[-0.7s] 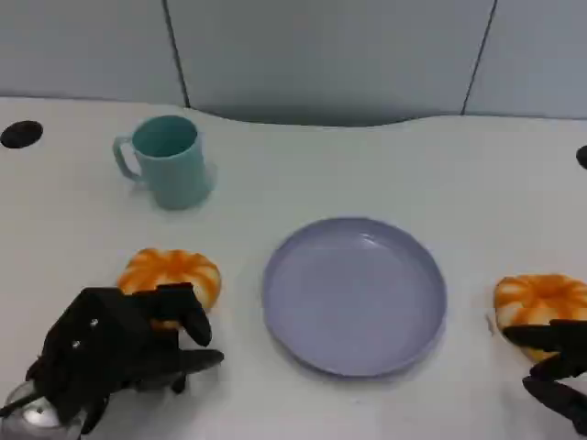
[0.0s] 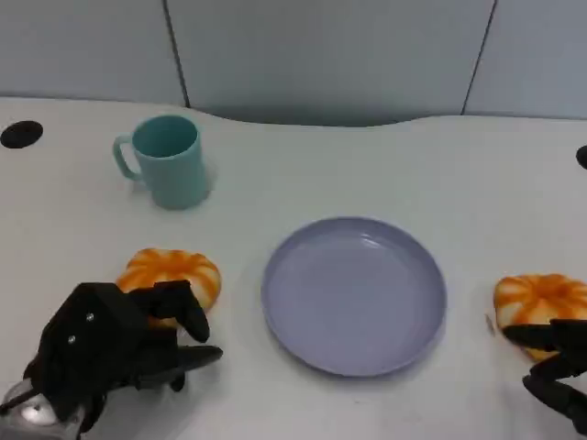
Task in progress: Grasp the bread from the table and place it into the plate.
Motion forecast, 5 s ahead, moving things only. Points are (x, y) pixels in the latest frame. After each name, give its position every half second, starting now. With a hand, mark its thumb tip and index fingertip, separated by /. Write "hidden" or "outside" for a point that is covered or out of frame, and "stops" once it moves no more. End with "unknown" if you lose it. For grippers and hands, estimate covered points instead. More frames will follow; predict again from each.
orange striped bread roll: (169, 291) (169, 291) (169, 291) (169, 291) (169, 291) (169, 291) (171, 288) (174, 279) (184, 260) (209, 217) (291, 211)
left robot hand: (221, 352)/(203, 340) (196, 352)/(208, 309) (166, 351)/(205, 263) (154, 340)/(202, 232) (160, 336)/(194, 245) (163, 333)/(185, 257) (165, 325)/(185, 256) (167, 314)/(185, 252) (176, 298)/(189, 243) (194, 259)/(212, 203) (263, 254)/(295, 199)
right robot hand: (525, 380)/(504, 331) (521, 380)/(502, 330) (515, 380)/(496, 330) (509, 381)/(491, 331) (510, 383)/(490, 332) (515, 382)/(494, 331) (519, 380)/(497, 328) (521, 379)/(499, 326) (520, 378)/(498, 325) (513, 376)/(491, 323) (504, 376)/(485, 325)

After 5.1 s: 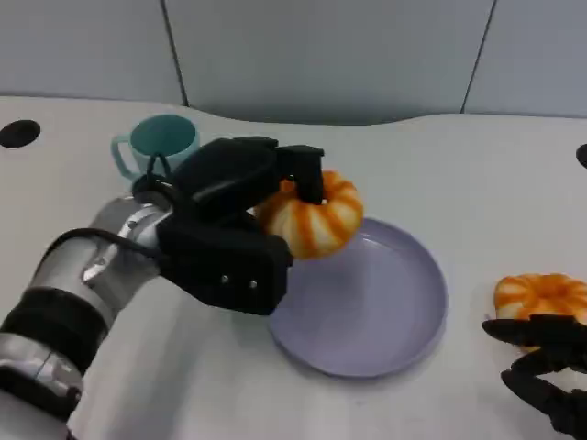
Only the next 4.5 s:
orange striped bread roll: (310, 214) (328, 252) (339, 286) (321, 301) stops
left robot hand: (280, 257)/(314, 202) (290, 287)/(338, 241) (298, 310)/(362, 263) (299, 301)/(387, 216) (250, 299)/(314, 186) (220, 313)/(254, 215) (211, 335)/(219, 279) (202, 357)/(184, 343) (202, 357)/(183, 345) (203, 353)/(184, 339)
right robot hand: (503, 376)/(484, 325) (502, 376)/(483, 326) (501, 376)/(482, 327) (499, 374)/(482, 326) (500, 375)/(481, 325) (505, 378)/(485, 327) (513, 381)/(493, 330) (521, 384)/(501, 333) stops

